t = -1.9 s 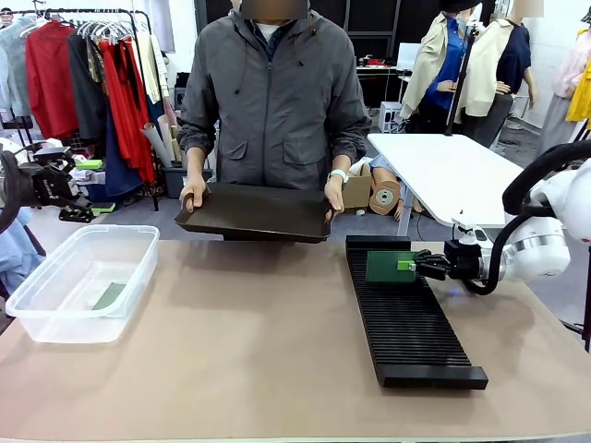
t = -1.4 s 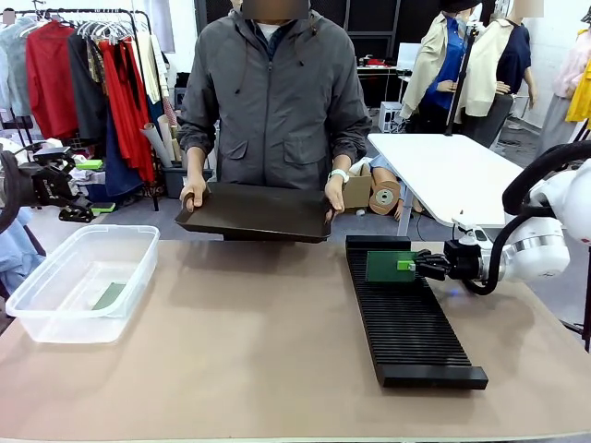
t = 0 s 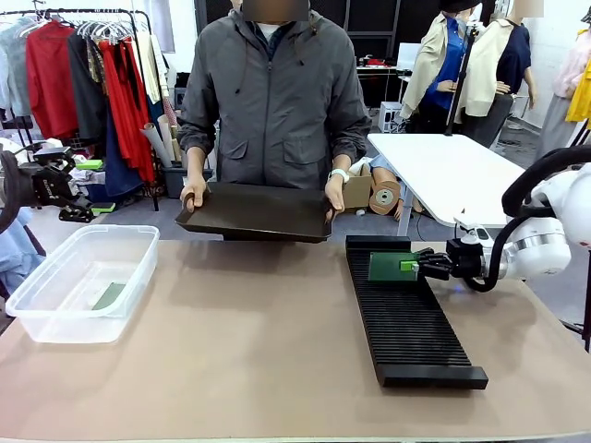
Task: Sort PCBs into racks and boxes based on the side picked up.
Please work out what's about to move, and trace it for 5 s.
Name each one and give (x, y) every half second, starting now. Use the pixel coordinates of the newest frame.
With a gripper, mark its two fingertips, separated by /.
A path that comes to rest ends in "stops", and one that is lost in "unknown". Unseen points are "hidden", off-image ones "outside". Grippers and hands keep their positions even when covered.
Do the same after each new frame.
robot's right gripper: (402, 263)/(404, 266) (401, 256)/(407, 266) (402, 251)/(411, 264) (402, 253)/(411, 266) (402, 253)/(411, 265) (402, 251)/(411, 263) (403, 223)/(415, 231) (410, 222)/(421, 208) (419, 228)/(426, 195) (425, 230)/(430, 190) (425, 231)/(429, 190)

